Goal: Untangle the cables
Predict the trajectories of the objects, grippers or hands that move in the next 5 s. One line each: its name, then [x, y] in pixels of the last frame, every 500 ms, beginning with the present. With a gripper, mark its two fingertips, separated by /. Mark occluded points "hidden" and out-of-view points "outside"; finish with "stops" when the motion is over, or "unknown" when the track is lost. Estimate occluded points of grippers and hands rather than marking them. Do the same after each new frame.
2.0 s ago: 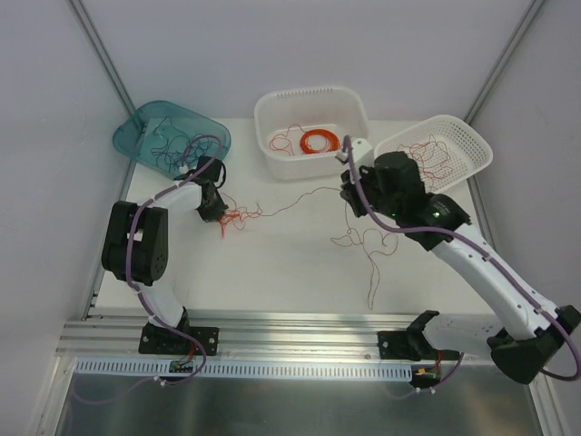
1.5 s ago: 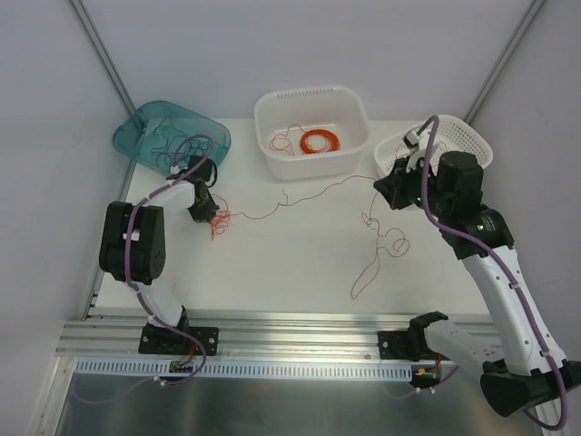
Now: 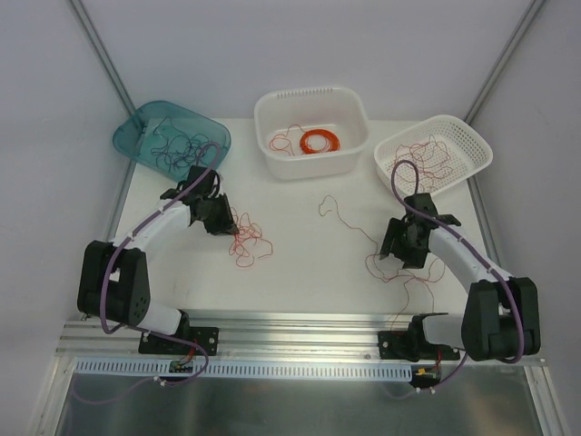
thin dark red cable: [389, 262] [389, 262] [389, 261] [386, 259] [387, 246] [382, 237] [380, 233] [381, 234] [384, 236] [391, 237] [390, 195]
robot's left gripper: [236, 232]/[238, 231] [226, 234]/[247, 230] [216, 240]/[241, 240] [212, 242]/[238, 242] stops
robot's right gripper: [383, 258]/[402, 265] [383, 252]/[413, 264] [369, 265]/[398, 274] [380, 271]/[382, 271] [381, 226]/[381, 226] [397, 188]/[397, 188] [371, 245]/[390, 247] [367, 239]/[397, 246] [360, 243]/[387, 254] [375, 248]/[375, 248] [397, 180]/[397, 180]

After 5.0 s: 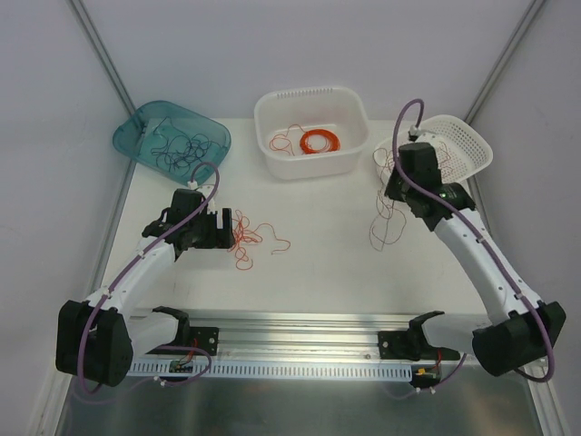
thin dark red cable: [388, 199] [422, 138] [430, 138] [421, 159] [418, 165] [422, 164] stops
thin orange cable: [253, 238] [253, 238] [253, 238] [253, 238] [253, 238] [253, 238] [253, 238] [253, 238] [255, 239] [275, 230] [297, 220]
thin orange cable: [242, 240] [242, 240] [242, 240] [242, 240] [242, 240] [242, 240] [242, 240] [242, 242] [242, 243] [239, 248] [236, 253]
robot's left gripper: [208, 240]/[234, 241] [207, 240]/[233, 241] [206, 241]/[233, 241] [207, 242]/[233, 243] [207, 242]/[233, 243] [206, 239]/[233, 239] [217, 246]/[241, 241] [231, 249]/[251, 245] [235, 248]/[253, 244] [239, 249]/[247, 246] [245, 246]/[250, 244]
robot's right gripper: [393, 186]/[393, 186] [432, 122]/[432, 122] [438, 119]/[438, 119] [419, 161]/[419, 161] [411, 154]/[425, 172] [419, 138]/[442, 158] [326, 209]/[350, 207] [276, 233]/[288, 227] [270, 235]/[271, 235] [313, 199]/[313, 199] [389, 175]/[389, 175]

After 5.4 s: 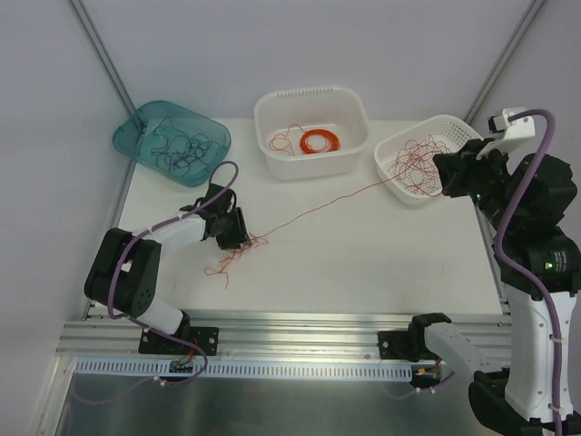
thin orange cable: [314, 213] [351, 216] [352, 229] [334, 262] [334, 262] [334, 260] [342, 245] [406, 226] [381, 255] stops
thin orange cable: [233, 257] [231, 251] [253, 251] [262, 252] [262, 253] [261, 253] [250, 249] [229, 248] stops
robot's left gripper: [240, 245]/[249, 242] [215, 238]/[227, 232] [195, 234]/[211, 225] [221, 239]/[247, 232] [246, 248]/[271, 244] [252, 253]/[266, 251] [248, 247]/[249, 247] [228, 247]/[230, 246] [226, 234]/[243, 231] stops
robot's right gripper: [438, 155]/[438, 155] [497, 148]/[497, 148] [460, 163]/[461, 164] [378, 232]/[404, 233] [321, 247]/[339, 245] [316, 256]/[316, 256] [365, 201]/[365, 201] [409, 170]/[409, 170] [385, 233]/[386, 233] [376, 256]/[398, 265] [368, 258]/[390, 265]

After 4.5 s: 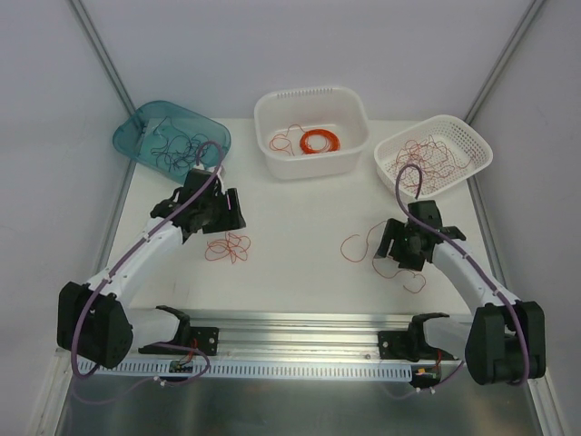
thin orange cable: [383, 257] [383, 258] [380, 237] [376, 210] [376, 180] [342, 146] [324, 161] [324, 161] [324, 162] [315, 140] [305, 125]
robot's left gripper: [226, 226]/[244, 224] [225, 230]/[244, 227] [223, 234]/[242, 232] [221, 233]/[241, 233] [218, 237]/[240, 236] [202, 242]/[234, 242] [192, 238]/[225, 237] stops
robot's right gripper: [376, 256]/[398, 265] [368, 258]/[391, 265] [379, 258]/[379, 258] [387, 190]/[387, 190] [378, 94]/[378, 94] [324, 76]/[325, 76] [315, 123]/[338, 121] [337, 162]/[356, 163] [333, 176]/[333, 176] [318, 125]/[318, 125] [303, 83]/[314, 87]

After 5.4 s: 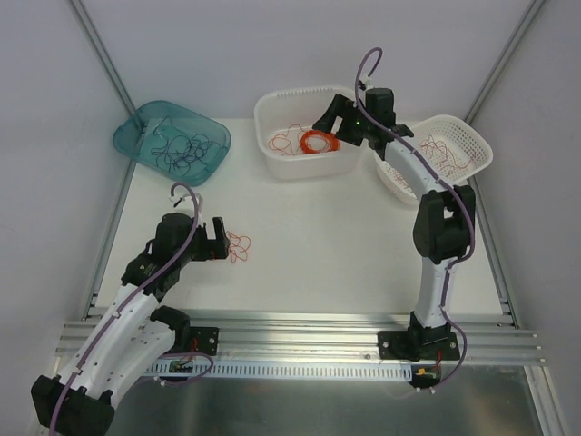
thin orange cable: [231, 248] [231, 248] [231, 249] [233, 246] [291, 231] [287, 241] [286, 243] [285, 242] [301, 230] [313, 222] [307, 227]
robot's left gripper: [196, 241]/[228, 241] [208, 252]/[235, 248] [223, 248]/[242, 241] [248, 243]/[249, 243] [279, 225]/[280, 225] [274, 238]/[275, 239] [272, 241]/[273, 242] [257, 234]/[258, 234] [192, 231]/[193, 230] [176, 235]/[177, 235] [174, 236]/[175, 236]
robot's right gripper: [314, 127]/[335, 136] [321, 161]/[346, 161] [314, 211]/[338, 208] [311, 216]/[336, 211] [312, 214]/[337, 209] [303, 232]/[320, 230] [294, 238]/[300, 238] [308, 238]/[308, 238] [382, 208]/[382, 208] [441, 202]/[441, 202] [424, 203]/[424, 203]

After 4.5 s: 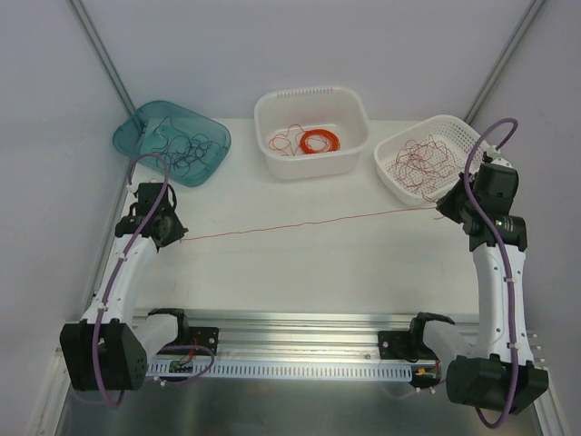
thin orange cable: [314, 222] [307, 227] [322, 246] [327, 249] [319, 261] [319, 262] [317, 261] [316, 258] [313, 244] [310, 222] [306, 199]
robot's left gripper: [176, 235]/[177, 235] [174, 236]/[175, 236] [174, 238]/[188, 230] [196, 236]/[217, 224] [197, 231]/[224, 222] [200, 243]/[227, 240] stops
robot's right gripper: [441, 202]/[441, 202] [424, 203]/[424, 203] [416, 220]/[416, 220] [402, 220]/[403, 220] [356, 225]/[385, 229] [327, 250]/[356, 250] [330, 258]/[358, 261] [347, 259]/[347, 259] [343, 190]/[343, 190] [346, 109]/[346, 109] [316, 102]/[338, 105]

